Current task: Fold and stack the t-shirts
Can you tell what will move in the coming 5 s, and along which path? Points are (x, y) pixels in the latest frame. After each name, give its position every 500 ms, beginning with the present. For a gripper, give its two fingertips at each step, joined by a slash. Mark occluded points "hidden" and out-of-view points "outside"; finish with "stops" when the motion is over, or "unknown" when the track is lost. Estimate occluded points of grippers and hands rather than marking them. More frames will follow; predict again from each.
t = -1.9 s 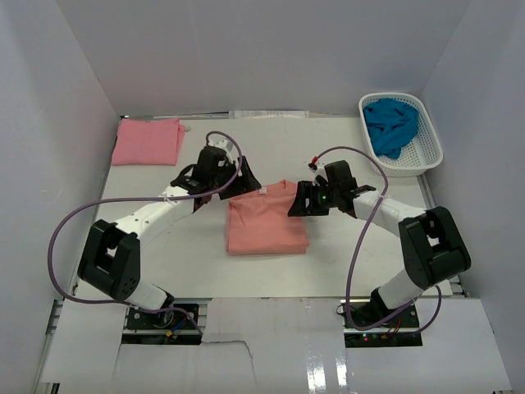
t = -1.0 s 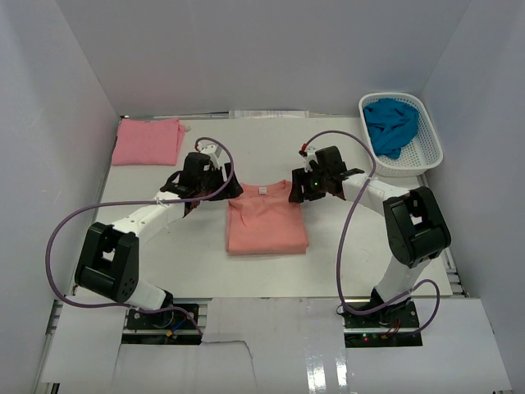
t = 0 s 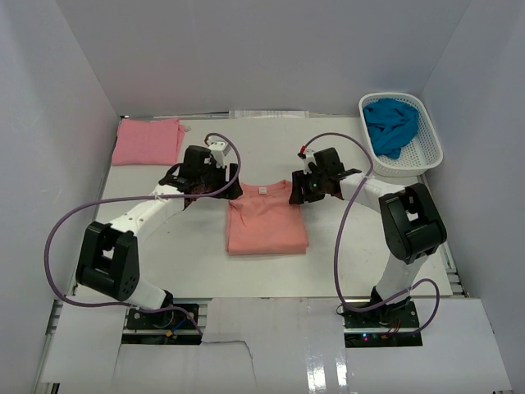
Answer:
salmon folded t-shirt: (267, 218) (267, 218) (267, 218) (267, 218) (266, 217) (265, 214) (264, 211) (264, 207) (263, 200) (259, 192) (258, 189)
robot's left gripper: (223, 189)/(243, 192) (230, 193)/(246, 199) (231, 197)/(240, 202) (239, 201)/(239, 201) (238, 194)/(238, 194) (234, 185)/(234, 185) (236, 186)/(236, 186) (238, 167)/(238, 167) (239, 178)/(239, 178) (235, 160)/(235, 160) (218, 144)/(241, 147)
robot's right gripper: (291, 201)/(302, 199) (294, 198)/(295, 198) (294, 198)/(294, 198) (293, 198)/(294, 198) (293, 190)/(293, 190) (293, 183)/(293, 183) (293, 184)/(293, 184) (292, 169)/(292, 169) (292, 175)/(292, 175) (294, 166)/(296, 166) (295, 167)/(307, 166)

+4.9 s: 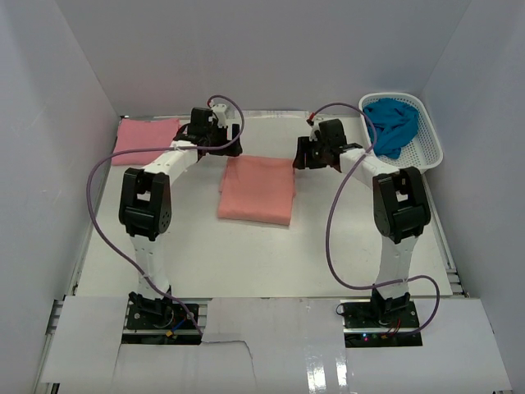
robot's left gripper: (220, 147)/(242, 150) (229, 151)/(249, 151) (214, 187)/(229, 177) (225, 180)/(235, 170) (259, 166)/(259, 166) (269, 172)/(270, 171) (268, 170)/(269, 170) (240, 141)/(241, 140) (208, 172)/(213, 169) (206, 179)/(220, 171) (211, 187)/(227, 179)
robot's right gripper: (294, 164)/(306, 163) (289, 179)/(301, 178) (288, 196)/(297, 196) (289, 197)/(289, 197) (262, 203)/(262, 203) (259, 218)/(259, 218) (261, 218)/(261, 218) (268, 204)/(269, 204) (282, 188)/(293, 188) (292, 185)/(307, 184) (294, 188)/(310, 187)

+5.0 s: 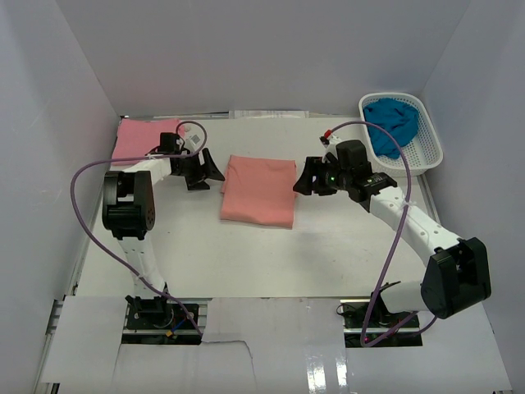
salmon folded t-shirt: (258, 191) (258, 191) (262, 192) (259, 192) (239, 177) (218, 161) (198, 149) (180, 143) (161, 138) (146, 135) (138, 135)
robot's left gripper: (210, 187)/(225, 179) (224, 188)/(238, 183) (234, 188)/(236, 187) (231, 186)/(232, 186) (218, 160)/(219, 160) (202, 143)/(203, 142) (179, 139)/(181, 138) (149, 121)/(151, 120) (127, 121)/(129, 120) (115, 125)/(117, 124) (108, 127)/(110, 126)
robot's right gripper: (294, 187)/(309, 186) (295, 190)/(310, 190) (297, 190)/(312, 189) (299, 192)/(314, 191) (299, 192)/(314, 191) (299, 195)/(313, 194) (296, 199)/(311, 198) (294, 203)/(308, 203) (294, 202)/(307, 201) (289, 199)/(302, 199) (286, 198)/(299, 197)

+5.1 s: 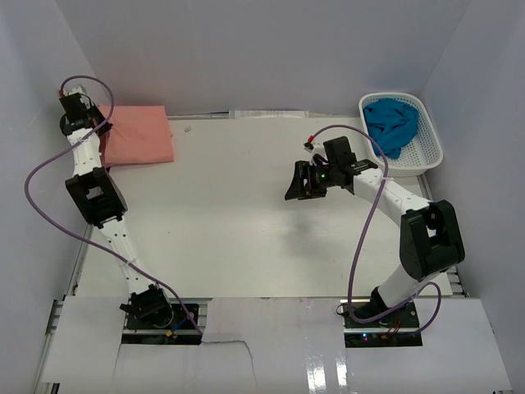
salmon folded t-shirt: (137, 135) (138, 139) (138, 140) (138, 140) (139, 139) (150, 135) (159, 133) stops
robot's left gripper: (106, 126)/(108, 125) (91, 132)/(112, 119) (117, 118)/(140, 110) (121, 134)/(144, 127) (129, 144)/(151, 136) (137, 142)/(158, 134) (151, 139)/(172, 132) (149, 137)/(171, 130) (143, 135)/(165, 124) (149, 172)/(175, 160) (156, 179)/(182, 168)
robot's right gripper: (286, 197)/(298, 197) (285, 199)/(297, 199) (284, 201)/(296, 201) (285, 202)/(297, 201) (285, 203)/(297, 202) (285, 202)/(296, 202) (286, 206)/(298, 206) (286, 207)/(298, 206) (287, 205)/(299, 204) (294, 200)/(312, 197) (300, 190)/(318, 184)

